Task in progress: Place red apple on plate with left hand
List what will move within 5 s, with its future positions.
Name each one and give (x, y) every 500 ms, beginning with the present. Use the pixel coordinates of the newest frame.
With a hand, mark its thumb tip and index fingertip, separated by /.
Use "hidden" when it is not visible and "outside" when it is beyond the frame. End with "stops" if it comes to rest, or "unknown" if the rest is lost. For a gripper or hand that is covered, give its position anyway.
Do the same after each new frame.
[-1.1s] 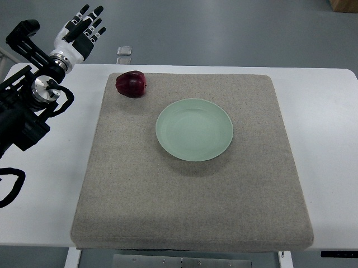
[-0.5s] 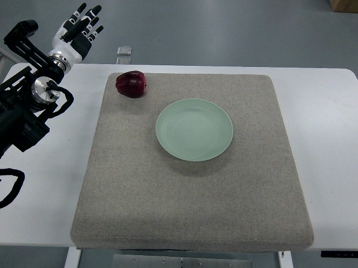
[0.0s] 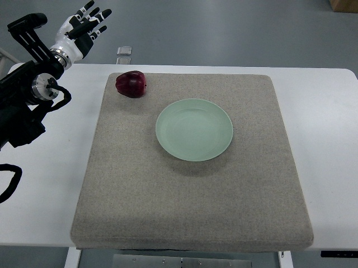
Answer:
red apple: (131, 84) (131, 84) (131, 84) (131, 84) (131, 84) (131, 85) (132, 87) (137, 87) (164, 83) (194, 103) (190, 116)
black and white robot hand: (110, 11)/(92, 2) (133, 38)/(120, 11) (137, 65)/(135, 29) (132, 77)/(137, 41) (126, 89)/(140, 54) (129, 100)/(142, 69) (132, 100)/(142, 74) (139, 100)/(148, 74) (168, 96)/(178, 69) (196, 118)/(209, 90) (191, 130)/(206, 103)

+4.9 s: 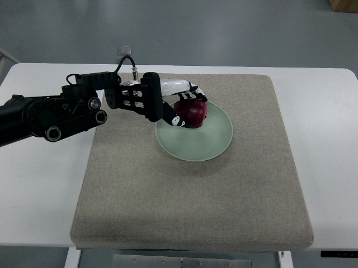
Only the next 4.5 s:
red apple: (190, 113) (190, 123) stops
black and white robot hand: (192, 127)/(206, 100) (190, 137)/(206, 111) (185, 140)/(208, 103) (167, 125)/(187, 87) (143, 88)/(151, 48) (133, 49)/(116, 23) (120, 25)/(99, 15) (116, 22)/(100, 17) (113, 18)/(97, 12) (111, 15)/(95, 8)

